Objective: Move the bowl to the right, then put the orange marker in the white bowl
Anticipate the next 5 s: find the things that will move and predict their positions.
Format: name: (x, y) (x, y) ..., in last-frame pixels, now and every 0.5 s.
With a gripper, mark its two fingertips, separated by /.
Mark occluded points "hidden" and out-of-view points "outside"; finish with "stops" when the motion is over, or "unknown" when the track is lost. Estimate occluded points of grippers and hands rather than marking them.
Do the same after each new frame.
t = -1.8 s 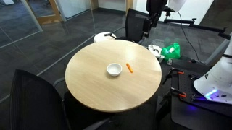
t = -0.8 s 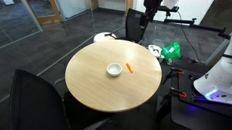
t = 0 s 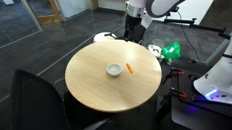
gripper: (131, 34)/(126, 41) (125, 45)/(121, 51) (121, 50)/(118, 57) (119, 55)/(116, 62) (119, 59)/(115, 65) (118, 60)/(114, 66) (117, 60)/(113, 66) (118, 61)/(114, 67) (117, 64)/(115, 68) (115, 66)/(115, 67) (116, 64)/(115, 65)

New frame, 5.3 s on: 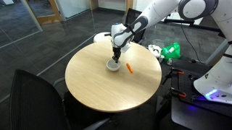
white bowl: (113, 65) (116, 61) (119, 57) (121, 55) stops
gripper: (117, 62)/(116, 63) (120, 59)/(120, 59) (124, 56)/(123, 56) (126, 54)/(124, 54) (125, 51)/(122, 53) (127, 49)/(121, 51) (131, 52)/(123, 55) (136, 61)/(127, 63) (137, 63)/(128, 65) (136, 62)/(127, 64) (135, 64)/(127, 66)

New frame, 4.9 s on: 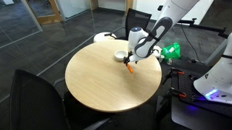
orange marker: (129, 68) (129, 68) (130, 68) (130, 68) (130, 68) (130, 68) (130, 68) (130, 68) (130, 67) (131, 62) (132, 58)
gripper: (135, 63)/(127, 65) (136, 64)/(127, 66) (134, 64)/(127, 65) (132, 63)/(125, 65) (131, 64)/(127, 65) (130, 65)/(128, 65) (130, 64)/(128, 65) (131, 65)/(128, 66) (130, 65)/(128, 65) (131, 60)/(129, 60) (132, 56)/(130, 56)

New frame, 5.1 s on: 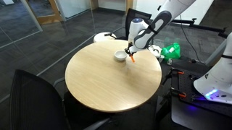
orange marker: (132, 57) (131, 55) (131, 53) (130, 52) (129, 50) (128, 49) (125, 50) (123, 51) (122, 52) stops
gripper: (132, 55)/(130, 56) (131, 53)/(129, 53) (131, 51)/(129, 51) (130, 48)/(128, 49) (130, 48)/(128, 49) (128, 46)/(126, 46) (125, 47)/(123, 47) (123, 49)/(121, 49) (122, 49)/(120, 50) (122, 50)/(119, 51) (124, 47)/(116, 48)

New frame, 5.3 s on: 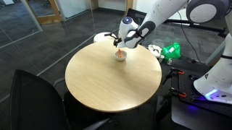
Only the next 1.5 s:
gripper: (124, 45)/(116, 46) (126, 42)/(118, 43) (129, 40)/(121, 43) (131, 39)/(123, 43)

